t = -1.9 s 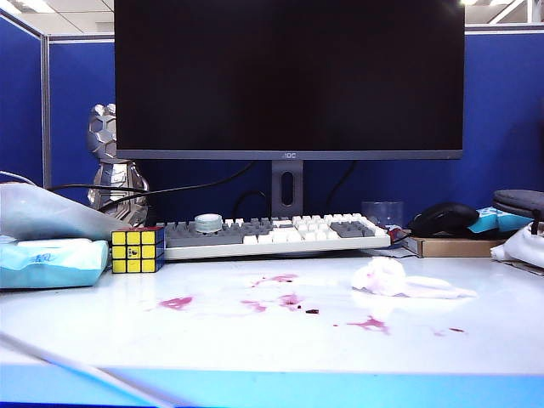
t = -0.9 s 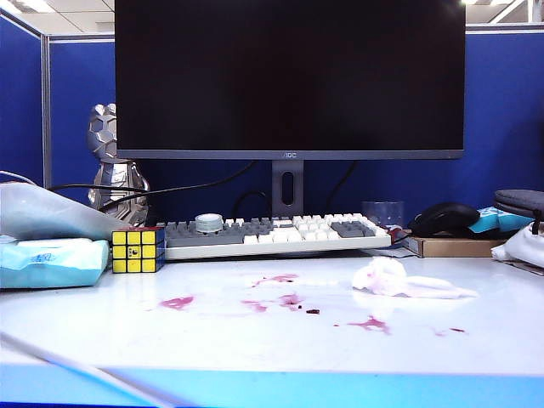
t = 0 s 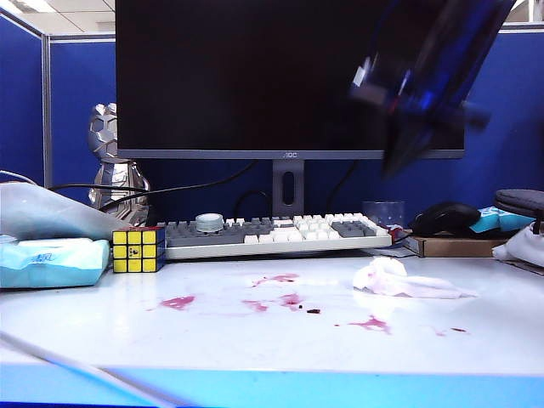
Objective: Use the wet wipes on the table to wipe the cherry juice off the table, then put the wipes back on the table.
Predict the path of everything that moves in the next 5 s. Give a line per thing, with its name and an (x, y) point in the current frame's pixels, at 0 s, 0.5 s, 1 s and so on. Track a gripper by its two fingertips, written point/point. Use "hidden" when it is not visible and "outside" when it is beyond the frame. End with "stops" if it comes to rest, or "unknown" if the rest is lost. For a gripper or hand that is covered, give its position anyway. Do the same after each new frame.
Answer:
white wet wipe: (403, 281) (403, 281) (405, 284) (380, 295) (317, 316) (336, 327) (363, 337) (307, 330) (253, 313) (283, 287) (237, 303)
robot's right gripper: (380, 168)/(382, 168) (359, 248)/(391, 257) (365, 281)/(398, 286) (369, 290)/(372, 291) (287, 331)/(290, 331) (471, 328)/(473, 327) (348, 361)/(351, 361) (373, 334)/(375, 333) (211, 307)/(215, 307) (296, 277)/(299, 277) (166, 328)/(170, 328)

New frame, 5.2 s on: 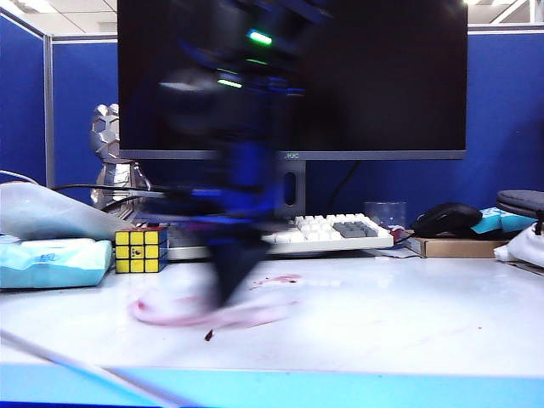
white wet wipe: (212, 311) (323, 286) (194, 309) (182, 302) (173, 295) (287, 274) (267, 282) (336, 270) (352, 287) (321, 251) (321, 191)
robot's right gripper: (198, 327)/(201, 327) (338, 297)/(341, 297) (167, 319)/(169, 319) (220, 288)/(222, 287) (157, 305)/(160, 305) (317, 271)/(319, 271) (242, 282)/(245, 282) (343, 274)/(346, 274) (328, 298)/(331, 298) (296, 290)/(299, 290) (313, 129)/(316, 130)

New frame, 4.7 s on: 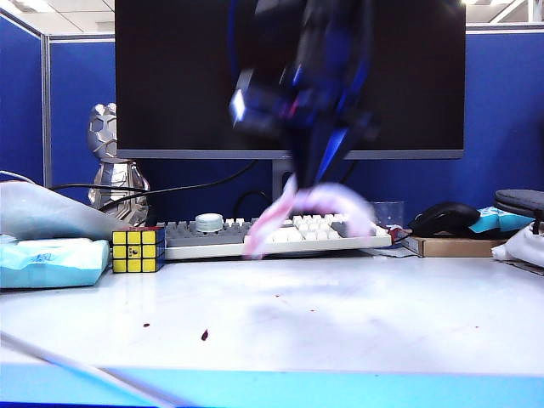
white wet wipe: (309, 212) (332, 171) (360, 267) (364, 320) (378, 330) (391, 341) (459, 366) (433, 320) (408, 309) (458, 325) (481, 333)
robot's right gripper: (294, 204)/(297, 204) (318, 146)/(320, 146) (359, 293)/(362, 293) (268, 339)/(271, 339) (399, 337)/(402, 337) (399, 349)/(402, 349) (465, 398)/(469, 398) (398, 299)/(401, 299) (390, 307)/(393, 307) (495, 336)/(498, 335) (532, 350)/(535, 349)

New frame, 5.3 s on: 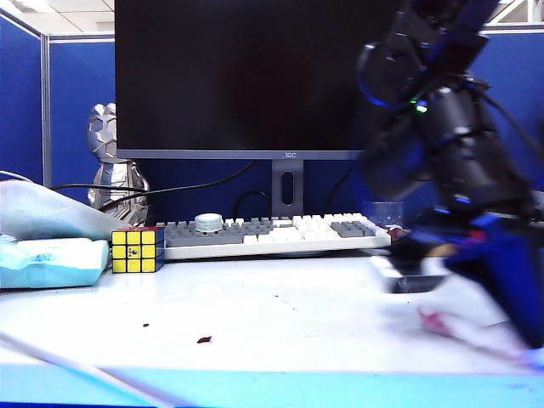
white wet wipe: (493, 337) (524, 339) (486, 331) (393, 314) (375, 296) (245, 311) (277, 290) (273, 302) (313, 311) (317, 315) (273, 317)
robot's right gripper: (534, 369)/(537, 369) outside (484, 354)/(487, 353) (388, 302)/(391, 302) (349, 295)/(351, 294) (226, 325)/(229, 325) (328, 282)/(330, 281) (233, 321)/(235, 322) (353, 326)/(355, 325) (290, 330)/(293, 331) (270, 345)/(273, 345)

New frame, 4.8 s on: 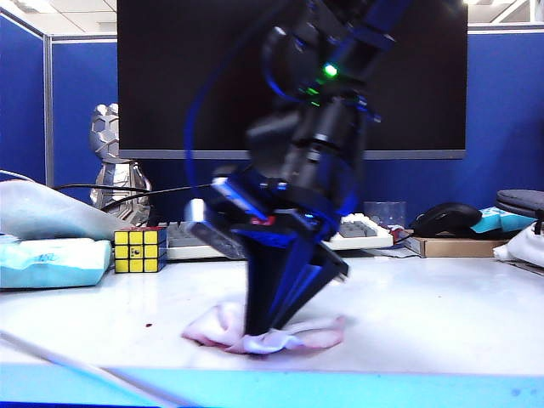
white wet wipe: (259, 331) (293, 296) (308, 275) (293, 274) (287, 273) stops
robot's right gripper: (245, 349)/(248, 350) (308, 307)/(311, 306) (315, 275)/(317, 274) (257, 280)/(259, 280) (281, 267)/(304, 267) (276, 146)/(276, 146) outside outside outside outside outside

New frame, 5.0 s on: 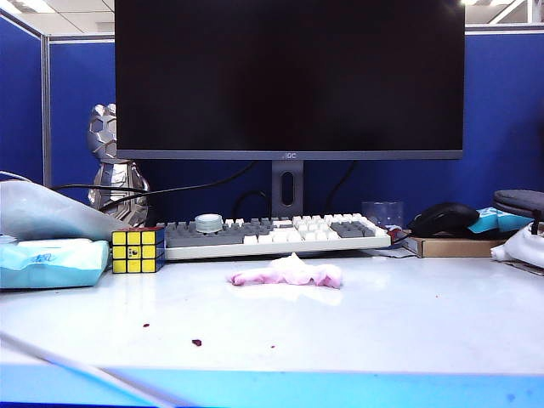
white wet wipe: (288, 273) (288, 273) (288, 273) (288, 273) (288, 273) (288, 273) (288, 273) (288, 273) (288, 273) (289, 273) (299, 270)
robot's left gripper: outside outside outside outside outside (217, 136)/(225, 133) (285, 228)/(303, 224) (279, 251)/(321, 250) (292, 236)/(336, 234) (284, 280)/(323, 281) (314, 280)/(315, 280)

